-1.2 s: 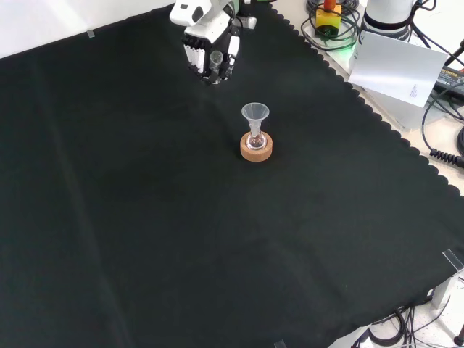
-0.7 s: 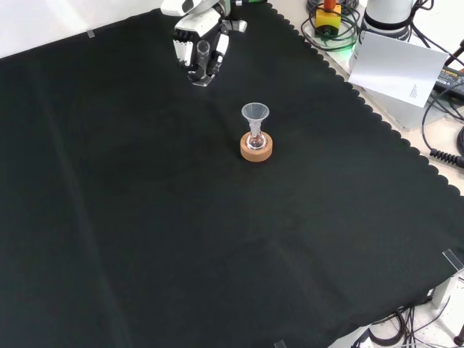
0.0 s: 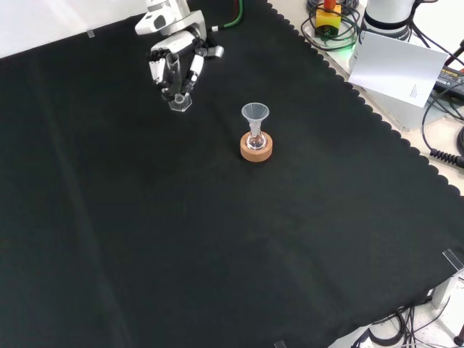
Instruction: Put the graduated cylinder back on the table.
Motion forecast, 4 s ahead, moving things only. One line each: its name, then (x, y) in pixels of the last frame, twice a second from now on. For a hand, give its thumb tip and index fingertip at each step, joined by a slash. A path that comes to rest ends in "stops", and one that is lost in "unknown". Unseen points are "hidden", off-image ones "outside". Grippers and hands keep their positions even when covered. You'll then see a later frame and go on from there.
clear graduated cylinder: (177, 83) (159, 96) (154, 100) (151, 102) stops
white five-fingered robot hand: (183, 94)/(164, 90) (165, 107)/(146, 103) (160, 112)/(141, 107) (157, 114)/(138, 109) (157, 113)/(137, 111) (158, 110)/(133, 113) (159, 101)/(124, 102) (162, 78)/(118, 74) (166, 59)/(119, 51)

